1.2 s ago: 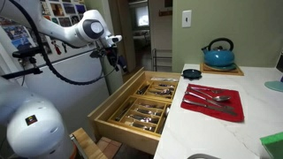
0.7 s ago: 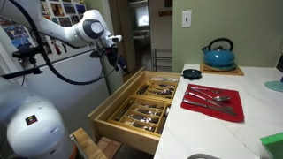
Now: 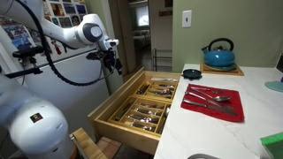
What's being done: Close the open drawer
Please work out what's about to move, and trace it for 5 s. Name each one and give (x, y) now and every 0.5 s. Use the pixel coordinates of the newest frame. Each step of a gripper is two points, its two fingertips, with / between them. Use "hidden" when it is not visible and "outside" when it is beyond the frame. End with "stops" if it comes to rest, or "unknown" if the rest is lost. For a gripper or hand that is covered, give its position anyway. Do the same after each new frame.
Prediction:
wooden cutlery drawer: (141, 106) (141, 106) (141, 106) (141, 106) (141, 106) (141, 106) (141, 106) (146, 107) (155, 109) (168, 111) (183, 114)
gripper: (121, 74)/(113, 73) (109, 80)/(102, 78) (106, 83)/(104, 82) (107, 87)/(107, 87) (113, 90)/(113, 90) (116, 92)/(116, 92) (117, 91)/(117, 91) (121, 92)/(121, 92) (131, 94)/(131, 94) (143, 97)/(143, 97) (155, 99)/(155, 99)

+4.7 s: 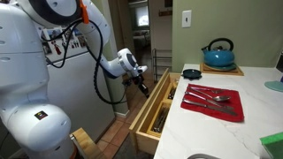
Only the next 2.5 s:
wooden cutlery drawer: (175, 113) (190, 116) (199, 117) hidden hidden hidden
gripper: (149, 98)/(149, 97) (159, 101)/(159, 101) (162, 102)/(162, 102) (151, 91)/(149, 89) (141, 81)/(135, 78) (143, 76)/(132, 73)

